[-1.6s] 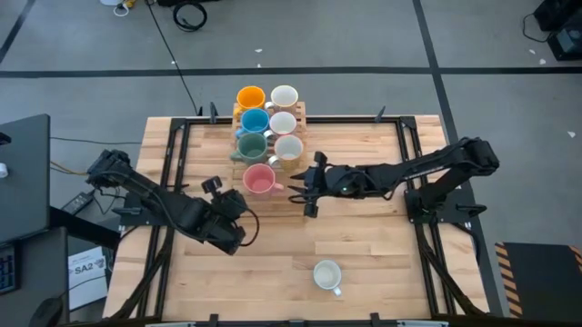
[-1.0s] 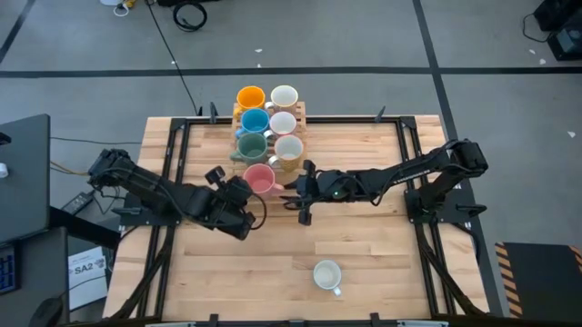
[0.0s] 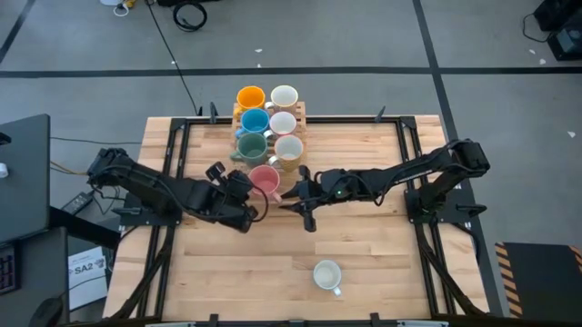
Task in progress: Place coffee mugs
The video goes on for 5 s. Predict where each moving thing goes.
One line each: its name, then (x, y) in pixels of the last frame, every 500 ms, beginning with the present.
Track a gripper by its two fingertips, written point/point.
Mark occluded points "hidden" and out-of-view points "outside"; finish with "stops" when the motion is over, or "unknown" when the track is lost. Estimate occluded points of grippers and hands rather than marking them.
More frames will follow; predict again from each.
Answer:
robot's left gripper: (246, 181)/(247, 183) (243, 192)/(244, 194) (247, 190)/(248, 192) (249, 182)/(250, 184) (249, 178)/(250, 180) (247, 210)/(248, 212) (261, 225)/(262, 227) (268, 210)/(272, 218) (272, 203)/(277, 210) stops
robot's right gripper: (279, 207)/(278, 199) (288, 199)/(288, 191) (280, 195)/(281, 187) (277, 194)/(278, 187) (277, 199)/(277, 191) (279, 201)/(279, 194) (282, 202)/(282, 195) (282, 202)/(282, 195) (281, 202)/(281, 194) (279, 198)/(279, 190) (278, 197)/(278, 189)

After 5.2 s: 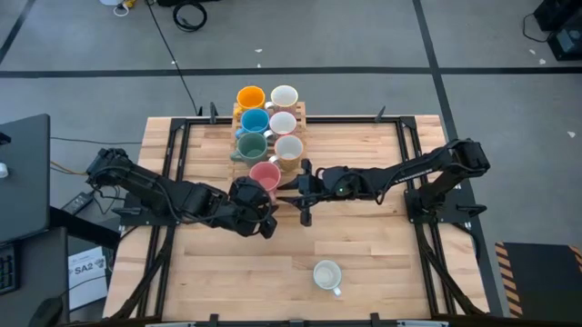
pink mug: (266, 180) (263, 181) (262, 182) (262, 183) (257, 183) stops
robot's left gripper: (272, 200)/(278, 206) (271, 199)/(277, 205) (271, 203)/(273, 205) (269, 205)/(270, 206) (258, 205)/(258, 206) (256, 204)/(257, 205) (256, 204)/(257, 205) (256, 204)/(257, 205) (257, 205)/(257, 206) (257, 204)/(257, 206) (256, 209)/(257, 210)
robot's right gripper: (277, 197)/(277, 189) (273, 203)/(273, 195) (273, 207)/(273, 199) (273, 207)/(273, 199) (276, 206)/(276, 198) (275, 195)/(275, 187) (272, 194)/(271, 186) (271, 194)/(270, 186) (265, 194)/(263, 187) (263, 195)/(262, 190) (263, 197)/(263, 196)

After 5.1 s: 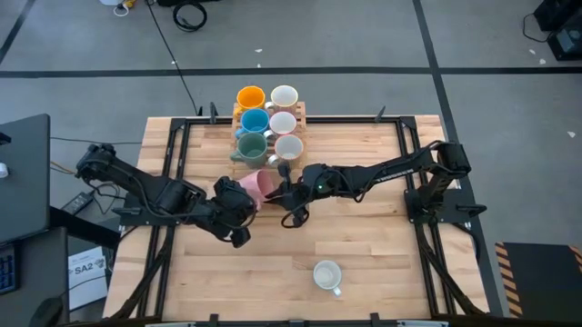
robot's left gripper: (256, 210)/(256, 211) (236, 203)/(236, 205) (223, 199)/(223, 200) (224, 202)/(225, 203) (234, 205)/(235, 206) (241, 207)/(242, 211) (241, 196)/(245, 207) (247, 193)/(251, 204) (248, 189)/(253, 198) (244, 189)/(249, 198) (243, 187)/(247, 195)

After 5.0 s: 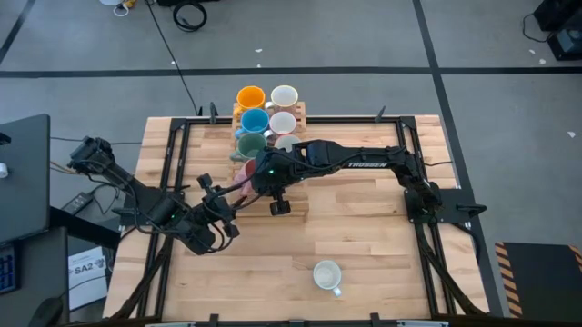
robot's left gripper: (243, 187)/(247, 195) (244, 190)/(246, 194) (244, 190)/(246, 193) (244, 190)/(246, 193) (244, 189)/(245, 191) (244, 191)/(246, 193) (245, 195)/(247, 198) (244, 201)/(246, 204) (243, 202)/(245, 205) (243, 200)/(246, 206) (243, 206)/(246, 213)
robot's right gripper: (258, 191)/(258, 189) (258, 191)/(257, 189) (258, 192)/(257, 189) (258, 193)/(257, 187) (259, 188)/(258, 182) (268, 182)/(266, 175) (277, 178)/(275, 171) stops

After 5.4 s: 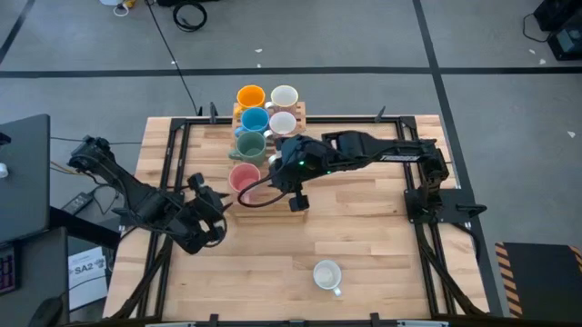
robot's left gripper: (230, 196)/(233, 203) (229, 186)/(232, 192) (229, 181)/(233, 187) (229, 178)/(233, 184) (229, 178)/(233, 184) (229, 178)/(233, 184) (229, 177)/(232, 183) (229, 181)/(232, 187) (230, 181)/(234, 187) (230, 178)/(233, 184) (230, 175)/(234, 181)
robot's right gripper: (270, 186)/(268, 180) (265, 176)/(264, 170) (262, 178)/(261, 173) (261, 180)/(261, 175) (263, 172)/(263, 167) (261, 173)/(261, 167) (260, 179)/(259, 175) (262, 166)/(262, 162) (261, 169)/(261, 165) (260, 177)/(260, 173) (258, 184)/(257, 180)

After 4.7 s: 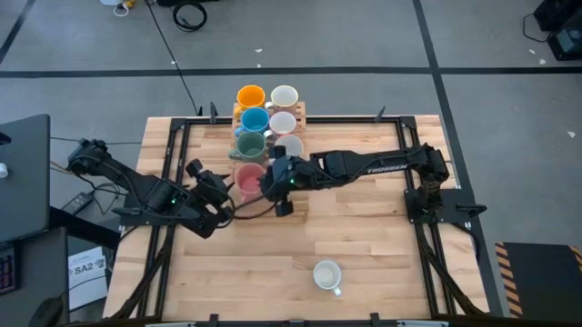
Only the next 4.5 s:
robot's left gripper: (231, 177)/(235, 183) (230, 176)/(234, 181) (230, 191)/(233, 197) stops
robot's right gripper: (259, 183)/(258, 179) (258, 181)/(258, 177) (273, 178)/(273, 174) (314, 220)/(312, 215) (312, 252)/(307, 237) (314, 268)/(307, 255) (319, 279)/(312, 267) (323, 270)/(315, 258) (327, 270)/(321, 260) (325, 263)/(325, 263)

